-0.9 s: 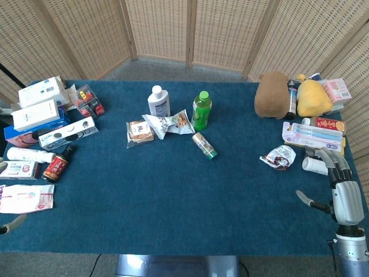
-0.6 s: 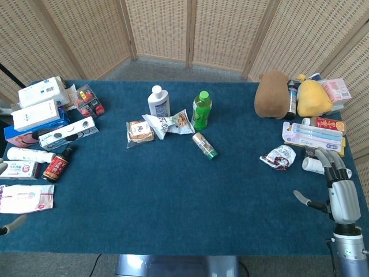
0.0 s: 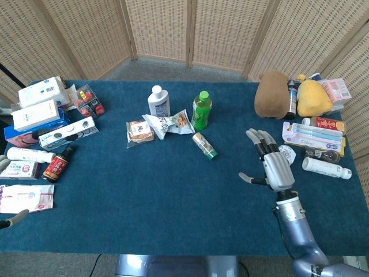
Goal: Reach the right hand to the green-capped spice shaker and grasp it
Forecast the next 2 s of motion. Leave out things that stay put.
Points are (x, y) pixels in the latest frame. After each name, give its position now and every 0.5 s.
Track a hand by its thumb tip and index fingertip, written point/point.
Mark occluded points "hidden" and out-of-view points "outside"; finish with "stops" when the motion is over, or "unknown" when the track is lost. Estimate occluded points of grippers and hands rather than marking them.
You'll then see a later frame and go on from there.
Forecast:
left hand: (28, 211)/(10, 160) (28, 206)/(10, 158) (27, 203)/(9, 156) stops
right hand: (239, 174)/(247, 132) (214, 167)/(222, 128) (201, 164)/(208, 129) (201, 157)/(207, 127) (201, 156)/(205, 140)

